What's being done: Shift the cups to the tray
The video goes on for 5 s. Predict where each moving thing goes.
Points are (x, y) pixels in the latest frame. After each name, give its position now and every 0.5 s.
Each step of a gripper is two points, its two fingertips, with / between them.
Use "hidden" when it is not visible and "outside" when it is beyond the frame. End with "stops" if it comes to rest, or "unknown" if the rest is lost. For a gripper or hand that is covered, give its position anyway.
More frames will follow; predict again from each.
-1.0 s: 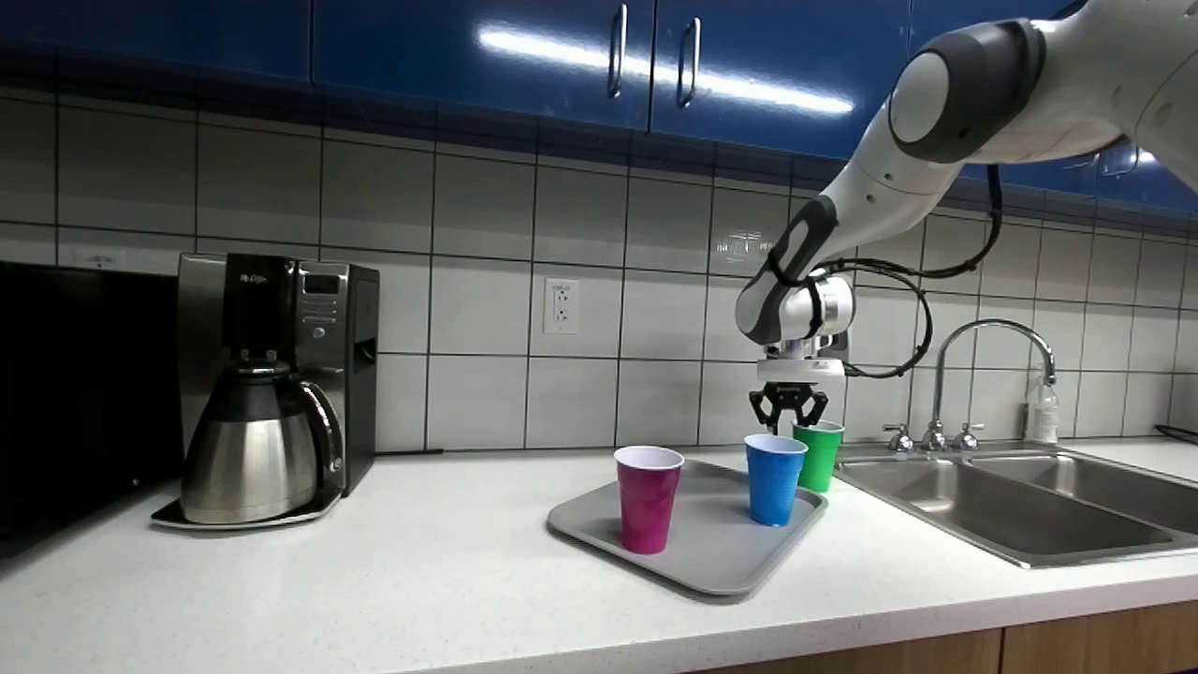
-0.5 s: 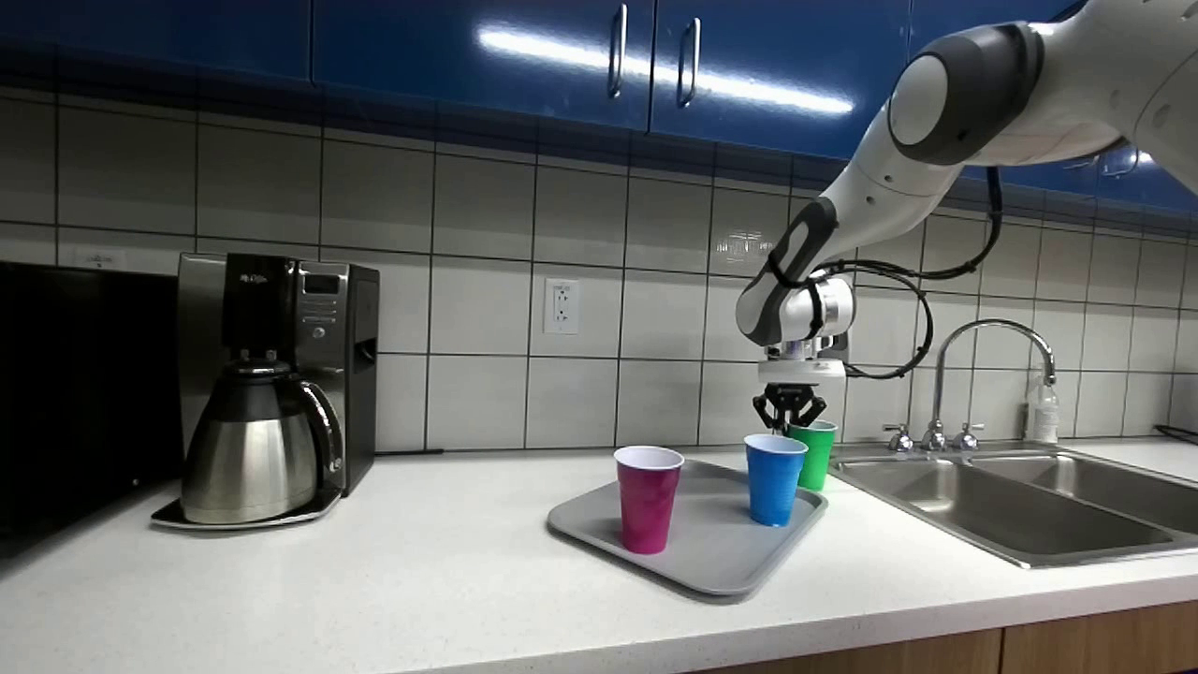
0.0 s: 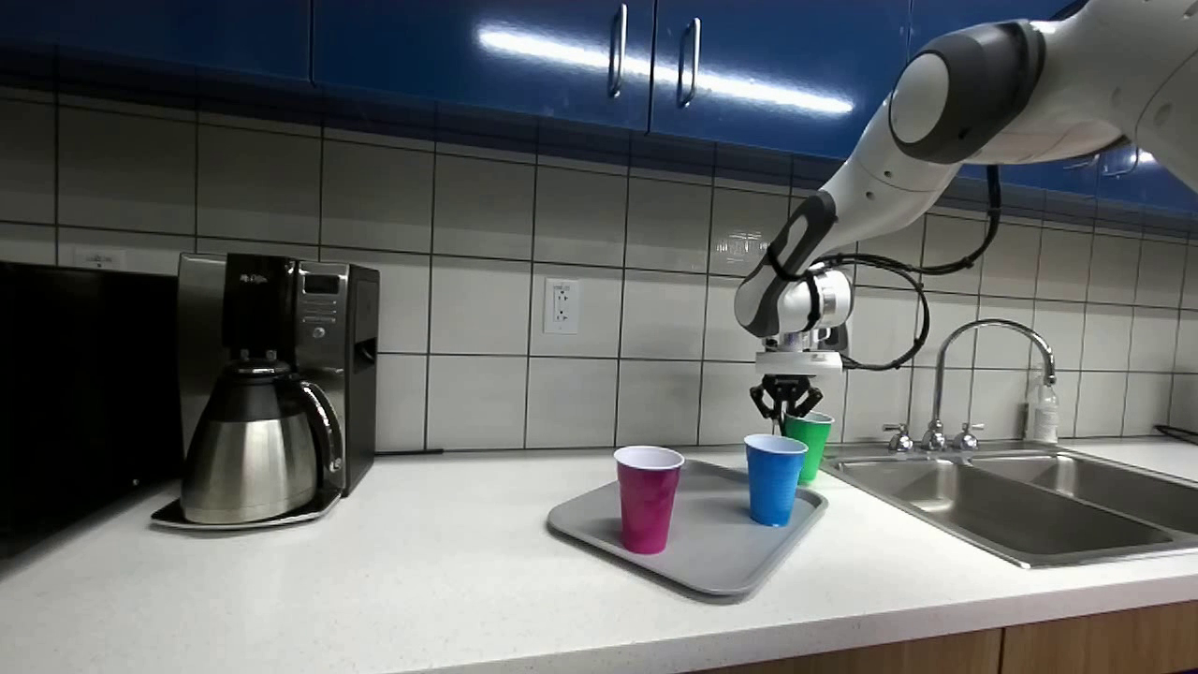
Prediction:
green plastic cup: (805, 447) (782, 433) (751, 423) (720, 423) (707, 435) (697, 445) stops
gripper: (787, 435)/(784, 435) (769, 420)/(767, 420) (735, 411)/(732, 411) (696, 412)/(693, 412) (676, 425)/(674, 425) (679, 436)/(677, 437) (683, 441)/(681, 442) (693, 440)/(675, 445) (706, 415)/(665, 425) (719, 388)/(678, 397) (743, 388)/(702, 396)

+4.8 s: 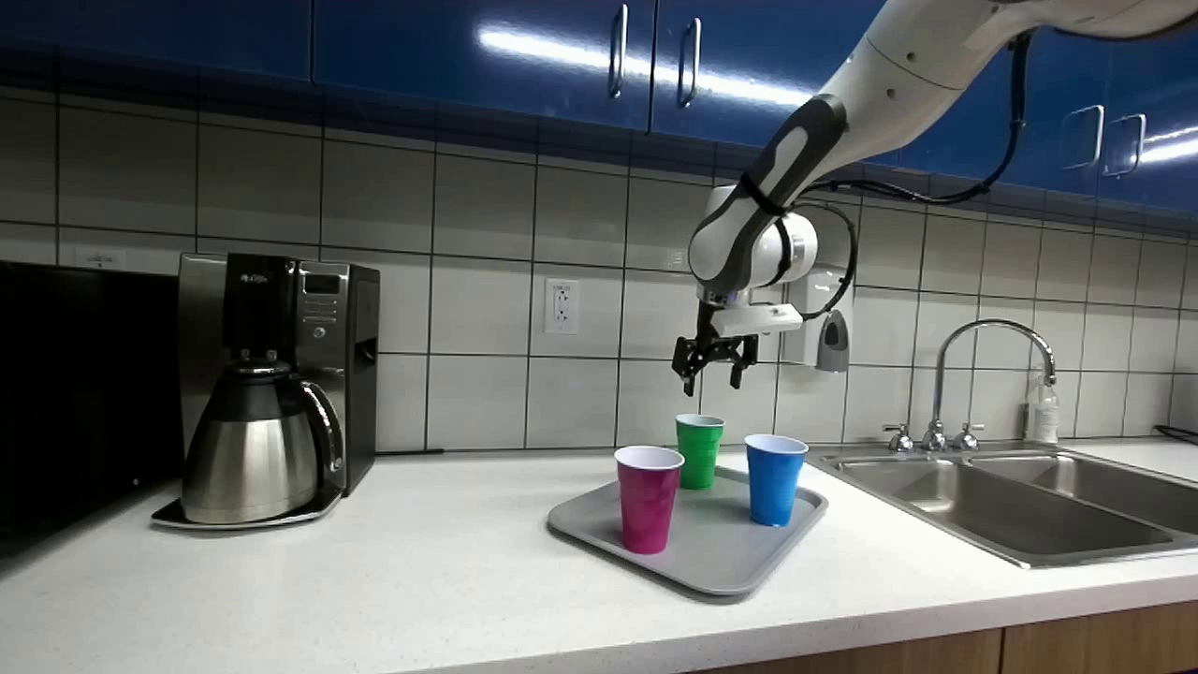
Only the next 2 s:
gripper: (732, 386)/(691, 395) (759, 386)/(720, 393) (801, 383)/(765, 391) (842, 378)/(810, 385) (856, 375)/(824, 382)

